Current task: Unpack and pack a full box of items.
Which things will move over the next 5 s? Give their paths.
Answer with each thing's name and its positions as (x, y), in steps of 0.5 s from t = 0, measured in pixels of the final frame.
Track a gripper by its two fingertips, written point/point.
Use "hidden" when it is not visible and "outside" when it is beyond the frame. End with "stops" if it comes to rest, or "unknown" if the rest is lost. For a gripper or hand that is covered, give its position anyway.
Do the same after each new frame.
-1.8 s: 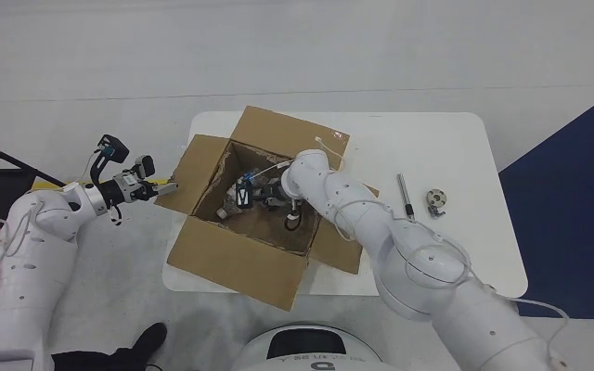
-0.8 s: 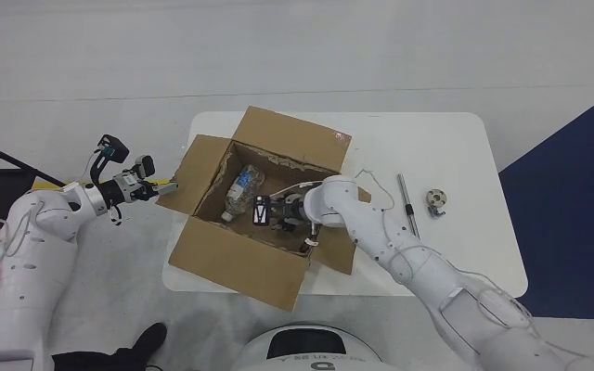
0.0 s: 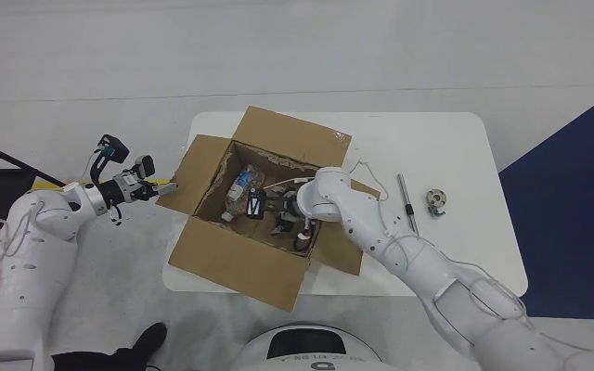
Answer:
small brass part: hidden hidden hidden hidden (272, 193) (348, 191) (383, 194) (419, 209) hidden hidden (426, 213)
robot's right gripper: (274, 239)/(278, 190) (270, 231)/(278, 196) (271, 216)/(273, 209) (263, 205)/(264, 203) (273, 197)/(274, 195) (328, 190)/(330, 188) (365, 193)/(367, 192) (417, 210)/(419, 210) (412, 208)/(414, 207) (405, 210)/(425, 206) (417, 203)/(447, 202)

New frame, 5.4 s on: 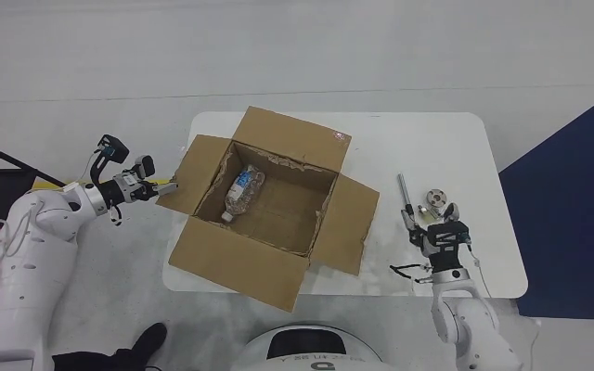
robot's right gripper: (396, 213)/(449, 204) (323, 216)/(373, 181) (307, 215)/(351, 171) (273, 227)/(302, 179) (238, 219)/(268, 180) (231, 214)/(263, 181) (229, 211)/(261, 181) (226, 210)/(254, 183) (229, 204)/(255, 177) (224, 203)/(251, 169) (250, 184)/(250, 183)

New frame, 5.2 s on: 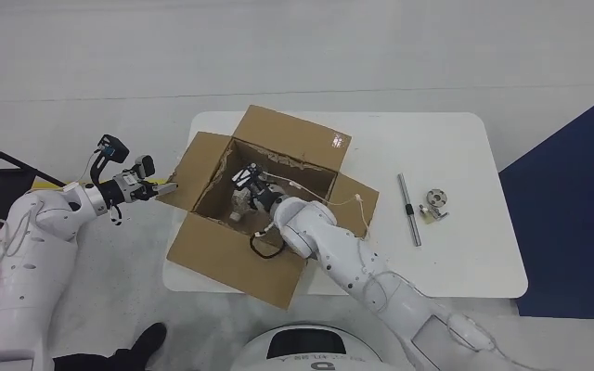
robot's right gripper: (245, 189)/(251, 183) (237, 198)/(260, 180) (233, 202)/(272, 177) (235, 203)/(259, 186) (238, 195)/(250, 187) (257, 185)/(258, 184) (225, 213)/(246, 187) (213, 229)/(240, 187) (222, 218)/(251, 179) (231, 220)/(262, 180) (223, 220)/(251, 181)

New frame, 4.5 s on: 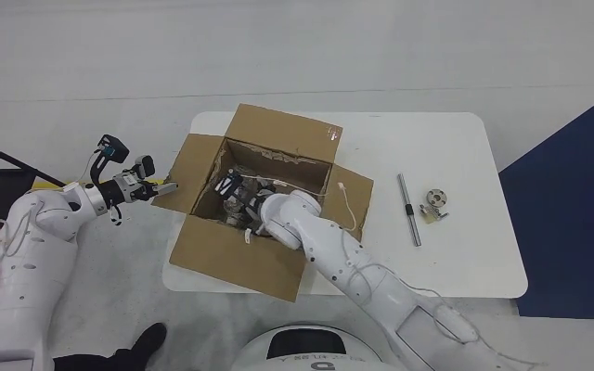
clear plastic bottle with blue label: (237, 194) (237, 193) (240, 192) (245, 193) (249, 196) (248, 196) (244, 194) (240, 192) (256, 195) (261, 203) (260, 204)
robot's right gripper: (231, 220)/(262, 180) (223, 220)/(251, 181) (233, 215)/(263, 179) (246, 213)/(278, 178) (246, 220)/(278, 182) (237, 209)/(255, 188) (235, 207)/(250, 189) (232, 197)/(236, 192) (245, 194)/(246, 193) (253, 192)/(253, 191) (237, 204)/(262, 177)

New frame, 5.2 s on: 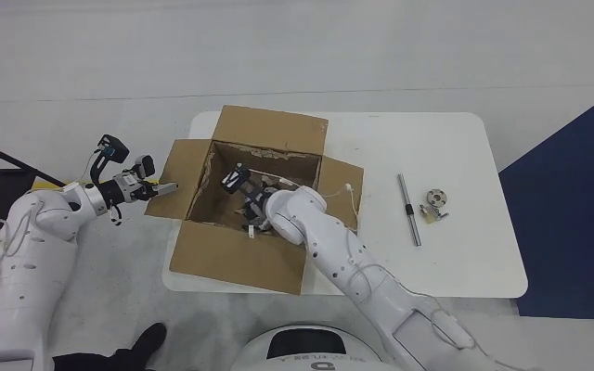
clear plastic bottle with blue label: (260, 204) (260, 204) (262, 204) (247, 190) (249, 173) (283, 163) (357, 166) (381, 194) (381, 205) stops
robot's right gripper: (235, 216)/(266, 180) (237, 221)/(270, 187) (247, 213)/(267, 193) (234, 192)/(240, 184) (233, 177)/(239, 168) (254, 176)/(262, 167) (355, 168)/(366, 164) (371, 192)/(380, 190) (373, 196)/(394, 194) (366, 179)/(423, 174) (375, 177)/(431, 175)

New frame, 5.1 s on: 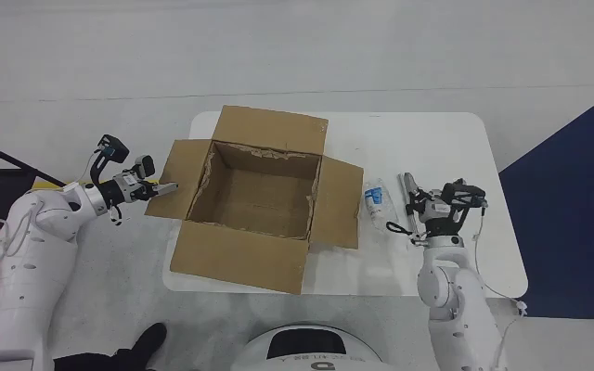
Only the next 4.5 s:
small silver metal fitting: hidden (438, 213) (436, 213) (428, 207) (420, 200) (313, 207) hidden hidden hidden (303, 203)
robot's right gripper: (399, 175)/(454, 179) (426, 197)/(470, 208) (435, 207)/(445, 210) (445, 206)/(446, 206) (437, 202)/(437, 203) (310, 204)/(311, 203) (262, 191)/(263, 191) (263, 182)/(266, 180) (258, 180)/(289, 162) (364, 187)/(420, 171)

